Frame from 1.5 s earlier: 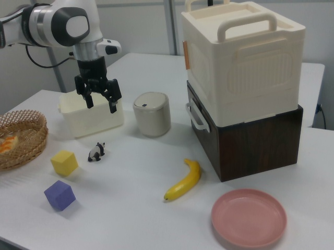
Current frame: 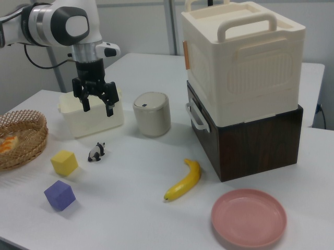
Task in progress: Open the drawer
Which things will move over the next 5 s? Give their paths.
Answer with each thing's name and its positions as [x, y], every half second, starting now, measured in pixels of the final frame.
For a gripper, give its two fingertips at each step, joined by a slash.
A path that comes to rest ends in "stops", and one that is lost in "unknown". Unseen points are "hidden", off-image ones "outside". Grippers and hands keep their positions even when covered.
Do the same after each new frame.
gripper: [110, 116]/[89, 112] [111, 116]/[90, 112] [125, 116]/[105, 111] [154, 115]/[131, 115] [197, 122]/[173, 127] [205, 126]/[182, 130] [205, 125]/[182, 129] [202, 109]/[182, 117] [203, 109]/[183, 119] [195, 113]/[177, 123] [194, 114]/[185, 121]

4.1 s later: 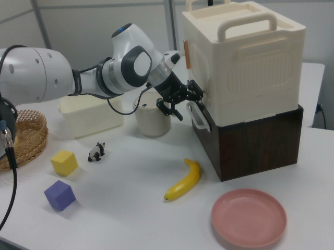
dark wooden drawer with white handle: [233, 109] [233, 109] [232, 110] [230, 110] [227, 111] [222, 112] [218, 114] [217, 114] [217, 114] [216, 114] [211, 116]
gripper: [203, 109]/[183, 119] [195, 113]/[177, 123] [194, 114]/[186, 120] [193, 115]/[189, 117] [187, 115]/[183, 117] [164, 110]/[162, 112] [155, 110]/[151, 113] [174, 109]/[165, 115] [179, 117]/[171, 122] [177, 117]/[174, 119] [171, 118]/[168, 120]

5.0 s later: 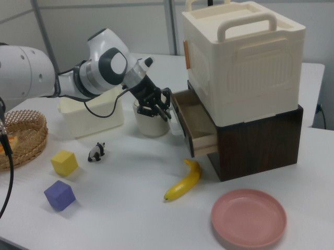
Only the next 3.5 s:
dark wooden drawer with white handle: [210, 116] [205, 117] [201, 118] stops
gripper: [170, 118]/[167, 120] [148, 118]/[146, 120] [141, 120]/[132, 123] [133, 112]/[112, 112] [134, 117]/[114, 114] [133, 119]/[112, 115] [133, 114]/[112, 110] [136, 113]/[115, 109]

